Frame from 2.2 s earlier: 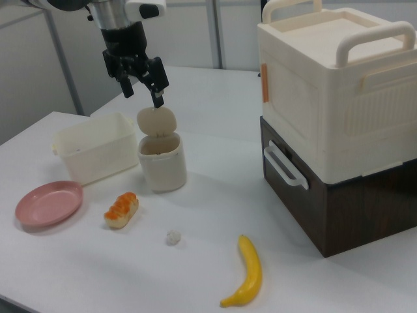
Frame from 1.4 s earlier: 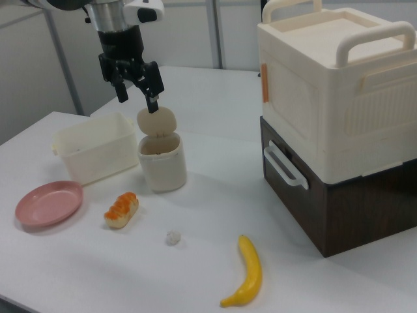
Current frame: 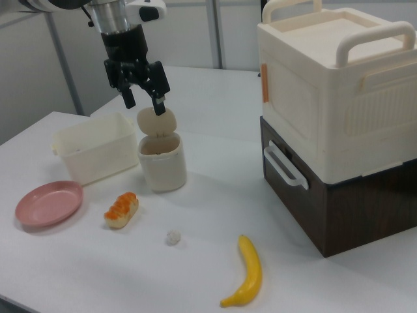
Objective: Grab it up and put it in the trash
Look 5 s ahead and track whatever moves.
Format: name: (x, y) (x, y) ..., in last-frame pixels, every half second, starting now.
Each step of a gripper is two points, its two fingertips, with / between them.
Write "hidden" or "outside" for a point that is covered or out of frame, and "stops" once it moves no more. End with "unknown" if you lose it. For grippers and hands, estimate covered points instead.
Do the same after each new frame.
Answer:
gripper: (160, 113)/(133, 107) (161, 113)/(133, 107) (161, 113)/(133, 107) (160, 113)/(133, 108) (161, 134)/(133, 128) (164, 161)/(137, 155) (172, 180)/(145, 175) (179, 196)/(151, 191) (187, 216)/(158, 214) (193, 225)/(164, 225) (189, 242)/(168, 243)

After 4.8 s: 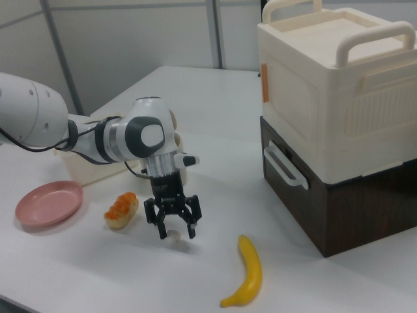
white crumpled paper ball: (173, 237) (177, 234) (181, 231) (184, 228) (186, 226) (188, 225) (190, 224) (192, 222) (194, 220) stops
gripper: (193, 236)/(165, 237) (183, 245)/(175, 245) (180, 242)/(180, 242) (182, 237)/(182, 237) (187, 232)/(182, 232) (199, 227)/(175, 228) (203, 229)/(182, 230) (191, 231)/(191, 231) (190, 229)/(190, 229) (192, 221)/(191, 221) (206, 214)/(183, 215)

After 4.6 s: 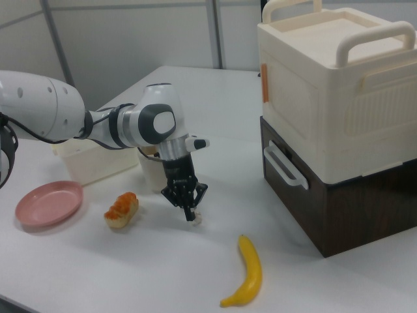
gripper: (192, 220)/(191, 220) (206, 215)/(183, 215) (207, 220)/(183, 220) (205, 222)/(190, 222) (199, 223)/(199, 223) (201, 219)/(200, 219) (201, 214)/(201, 214) (204, 209)/(204, 209) (214, 210)/(192, 210) (214, 217)/(191, 216) (205, 221)/(198, 221)

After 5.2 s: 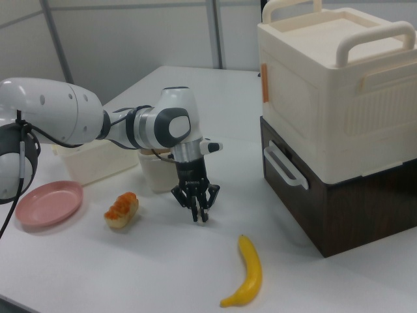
white crumpled paper ball: (201, 217) (183, 189) (166, 161) (151, 136) (150, 136) (157, 147) hidden hidden hidden hidden hidden
gripper: (205, 221)/(198, 221) (203, 195)/(196, 195) (182, 158)/(176, 158) (154, 139)/(148, 139) (154, 139)/(148, 139) (164, 148)/(157, 148) (170, 145)/(150, 143) (171, 124)/(151, 121) (165, 107)/(144, 103) (150, 99)/(124, 94) (152, 113)/(126, 105)

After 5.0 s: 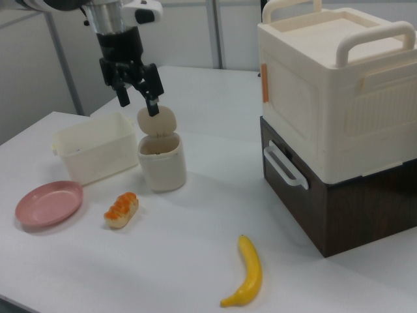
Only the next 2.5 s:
gripper: (153, 113)/(126, 105) (167, 129)/(141, 120) (167, 129)/(139, 121) (169, 127)/(139, 121) (162, 125)/(137, 116) (154, 123)/(131, 113)

